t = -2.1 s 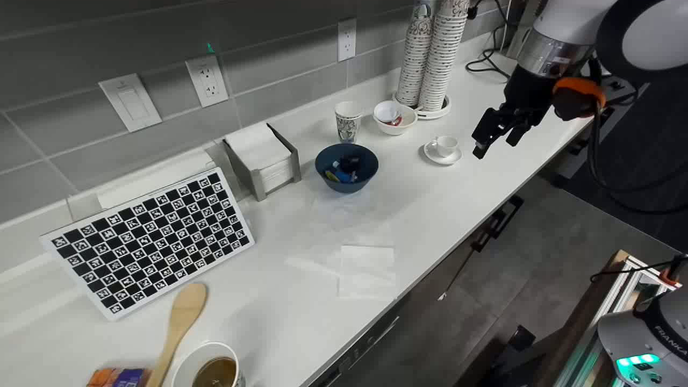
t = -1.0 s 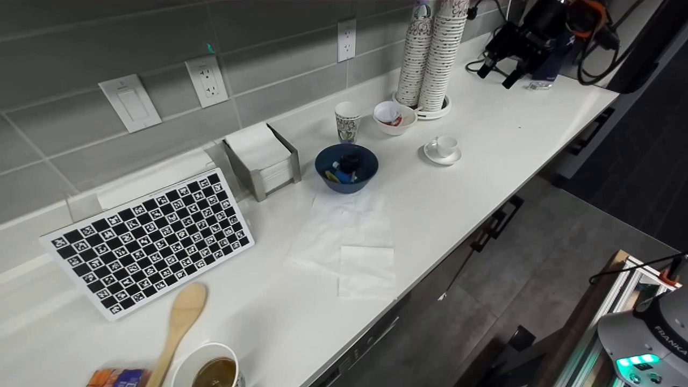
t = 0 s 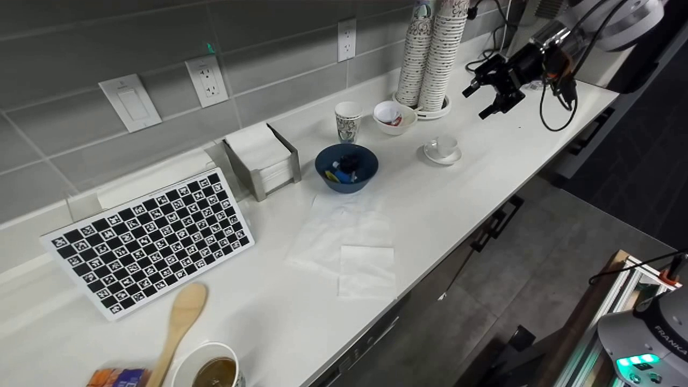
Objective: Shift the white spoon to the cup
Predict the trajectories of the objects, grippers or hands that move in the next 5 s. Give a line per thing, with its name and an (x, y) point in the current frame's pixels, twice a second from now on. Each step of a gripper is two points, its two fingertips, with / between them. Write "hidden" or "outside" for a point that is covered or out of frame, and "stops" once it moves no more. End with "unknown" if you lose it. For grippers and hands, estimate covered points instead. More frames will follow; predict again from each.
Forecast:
gripper: (481, 118)/(465, 98) (469, 129)/(454, 107) (460, 121)/(446, 97) (446, 113)/(433, 92) (440, 119)/(427, 100) (427, 115)/(417, 97) (423, 112)/(414, 95) (419, 111)/(412, 96) (415, 110)/(411, 101) (414, 107)/(413, 105) (418, 99)/(418, 98)

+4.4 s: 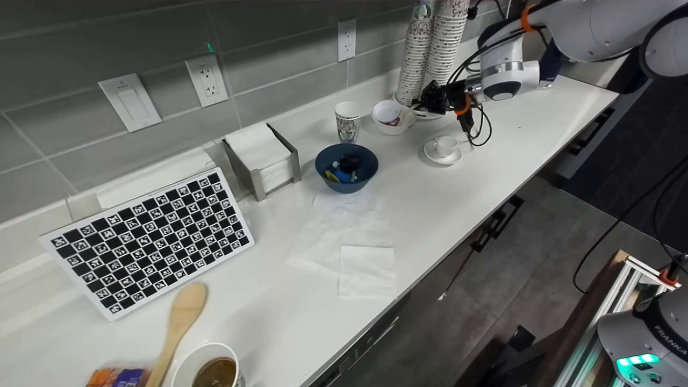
white plastic spoon: (402, 113) (405, 103) (409, 92) (407, 85) (399, 80) (392, 75) (388, 57) (383, 62) (374, 62) (365, 78) (355, 94)
gripper: (415, 108)/(413, 104) (417, 102)/(416, 102) (426, 81)/(425, 81) (430, 80)/(430, 80) (436, 78)/(436, 77) (416, 67)/(416, 67) (412, 49)/(412, 49) (407, 53)/(407, 52) (395, 47)/(394, 47) (377, 61)/(376, 62) (365, 79)/(364, 80)

